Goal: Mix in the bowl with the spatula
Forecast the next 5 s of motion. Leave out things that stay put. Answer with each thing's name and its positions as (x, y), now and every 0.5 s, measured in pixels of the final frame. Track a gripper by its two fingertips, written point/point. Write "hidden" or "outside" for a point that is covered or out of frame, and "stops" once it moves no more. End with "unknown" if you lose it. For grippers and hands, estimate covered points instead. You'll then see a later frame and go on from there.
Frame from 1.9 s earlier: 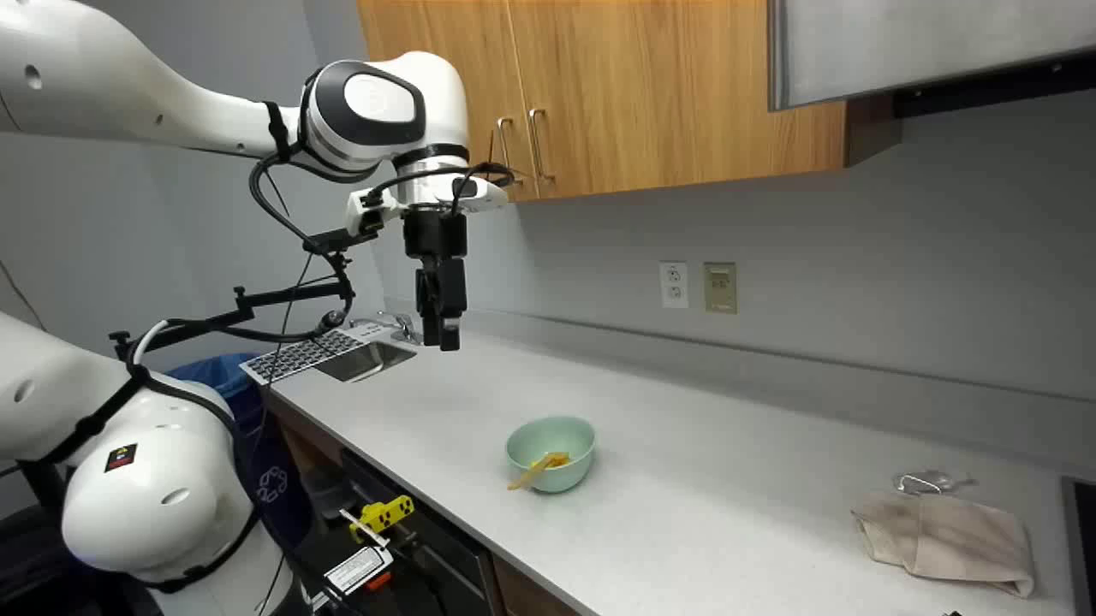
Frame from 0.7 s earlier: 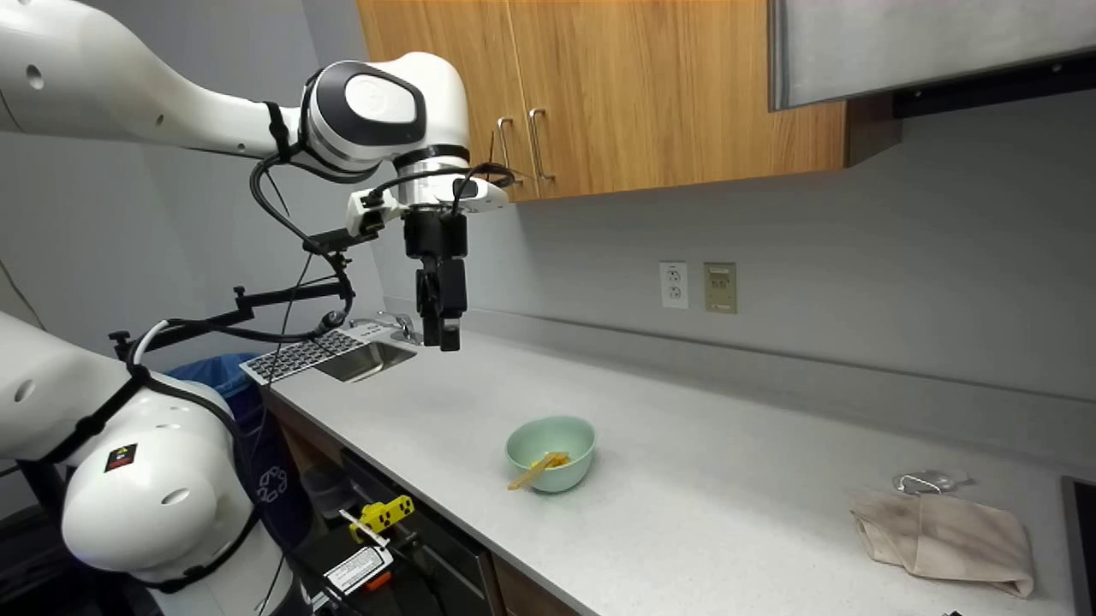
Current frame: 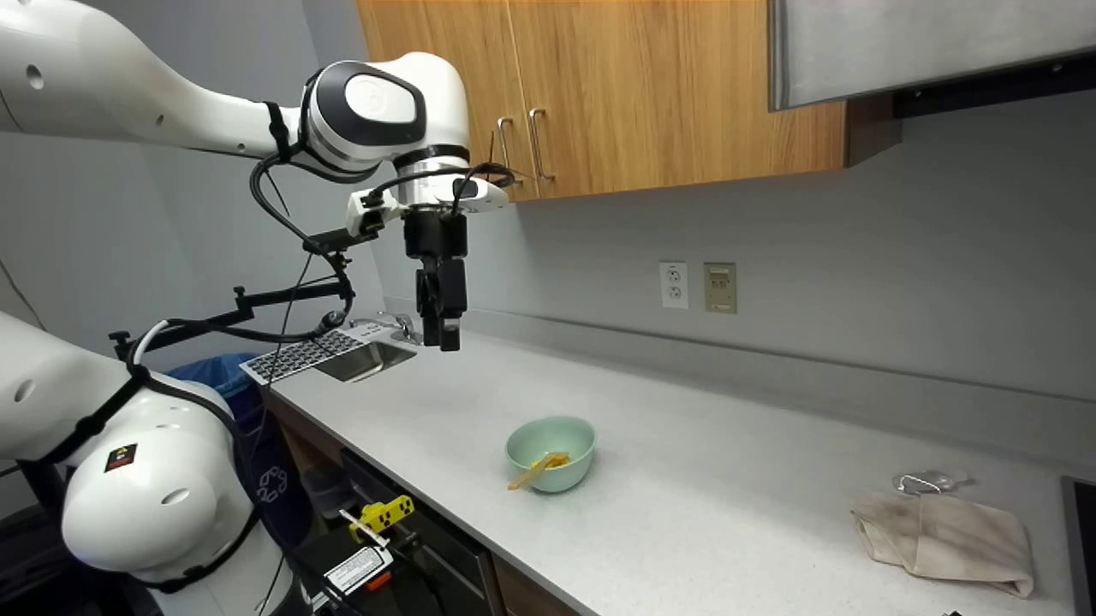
gripper: (451, 350)/(435, 346) (452, 350)/(436, 347) (477, 346)/(452, 344) (505, 367)/(470, 366) (510, 378)/(474, 376) (523, 392)/(485, 393) (536, 408)/(496, 411) (543, 421)/(501, 425) (560, 438)/(513, 446) (560, 467)/(510, 475) (553, 484)/(501, 491)

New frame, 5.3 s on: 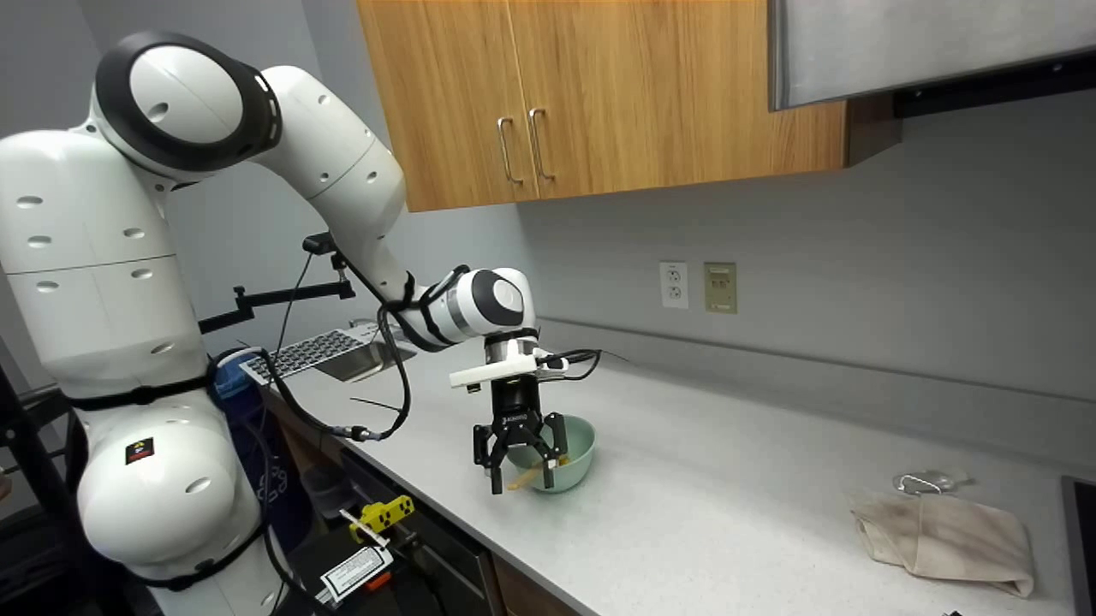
wooden spatula: (538, 469) (539, 468) (540, 466) (536, 463) (531, 460) (526, 456) (532, 446) (546, 433) (541, 438) (536, 443) (533, 447)
gripper: (549, 487)/(501, 493) (540, 487)/(518, 490) (538, 481)/(528, 483) (533, 458)/(523, 461) (529, 448)/(519, 451) (526, 463)/(516, 466) (537, 451)/(526, 454) (539, 432)/(529, 436) (539, 433)/(528, 437) (539, 442)/(529, 445) (535, 449)/(524, 452)

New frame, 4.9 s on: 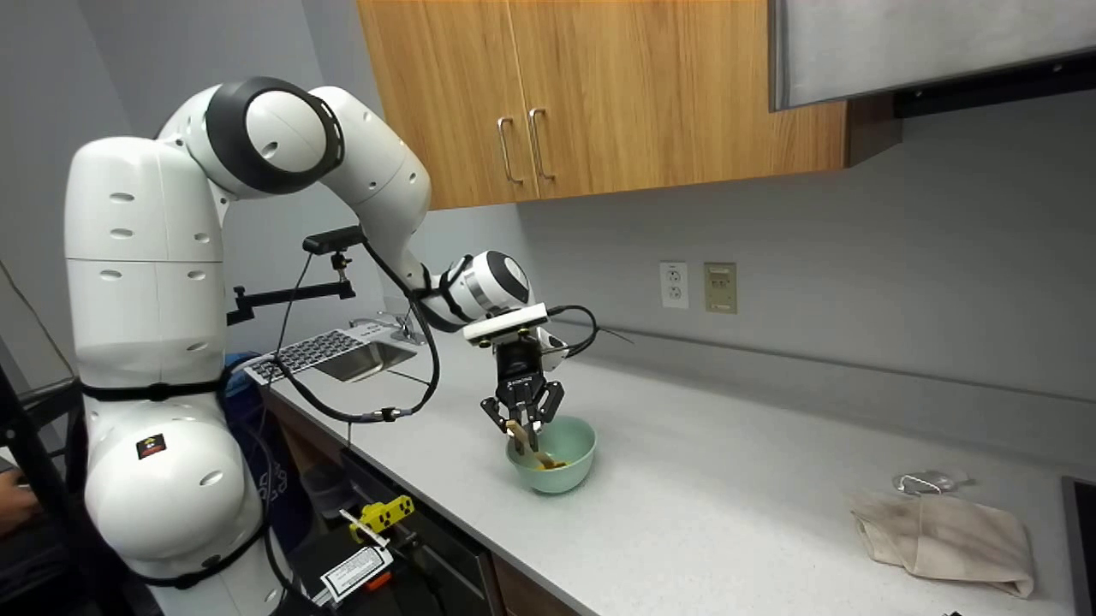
mint green bowl: (553, 453) (554, 453) (556, 453) (557, 453) (556, 455) (555, 457) (555, 457) (555, 457) (558, 456) (570, 450) (586, 440)
wooden spatula: (533, 447) (540, 444) (544, 441) (532, 443) (517, 445) (515, 444) (517, 446) (518, 448) (526, 449) (540, 443) (557, 432)
yellow food pieces: (553, 464) (555, 464) (558, 464) (557, 464) (554, 465) (554, 467) (555, 467) (556, 467) (566, 463) (576, 453) (586, 441)
gripper: (535, 448)/(524, 451) (539, 446)/(528, 450) (539, 436)/(529, 440) (528, 443)/(518, 446) (517, 446)/(506, 449) (518, 440)/(507, 445) (518, 442)/(509, 445) (513, 445)/(503, 449) (521, 452)/(512, 455) (532, 449)/(523, 453) (547, 442)/(540, 445)

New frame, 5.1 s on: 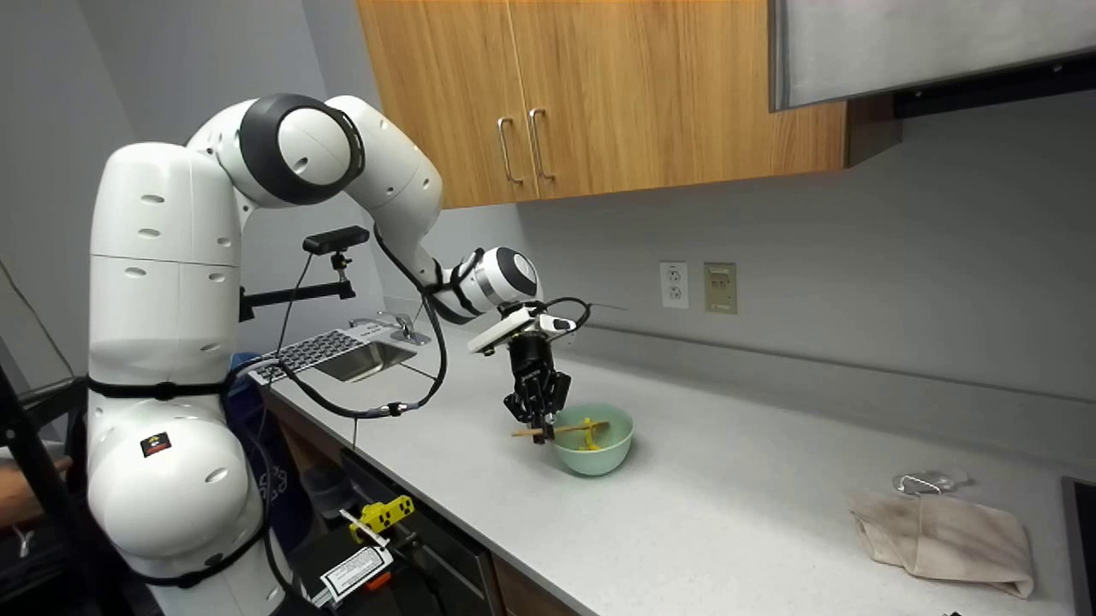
gripper: (551, 439)/(543, 442) (553, 437)/(545, 440) (546, 446)/(537, 449) (548, 450)/(539, 452) (550, 451)/(541, 453) (553, 441)/(537, 445) (563, 427)/(526, 435) (554, 411)/(514, 421) (537, 408)/(497, 417) (521, 386)/(484, 393) (519, 355)/(484, 357)

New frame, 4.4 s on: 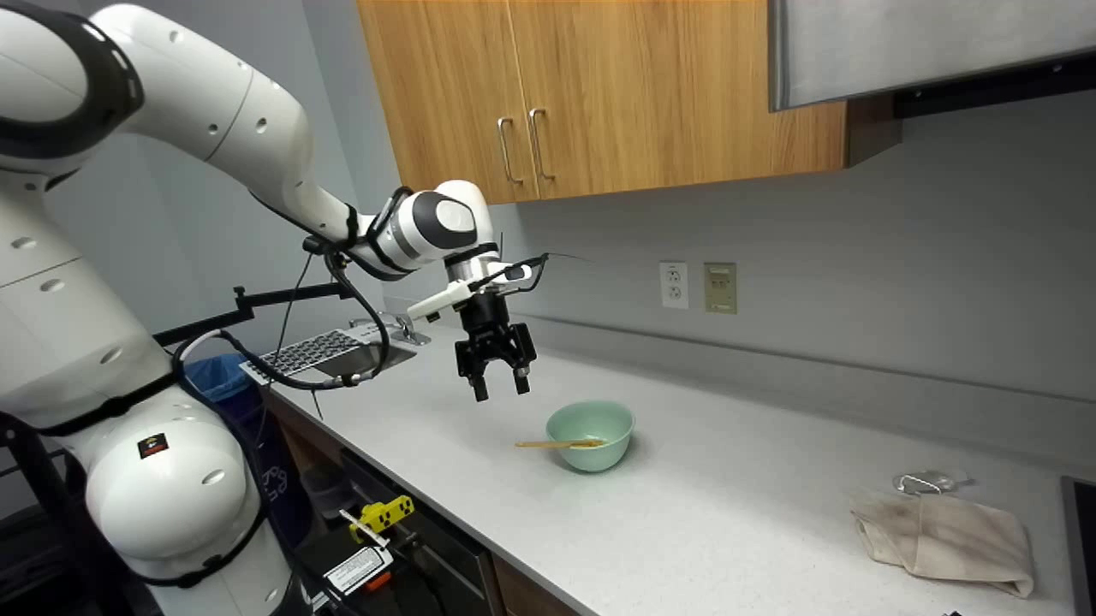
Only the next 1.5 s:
gripper: (523, 391)/(486, 399) (519, 361)/(484, 364) (523, 345)/(488, 344) (526, 350)/(490, 346)

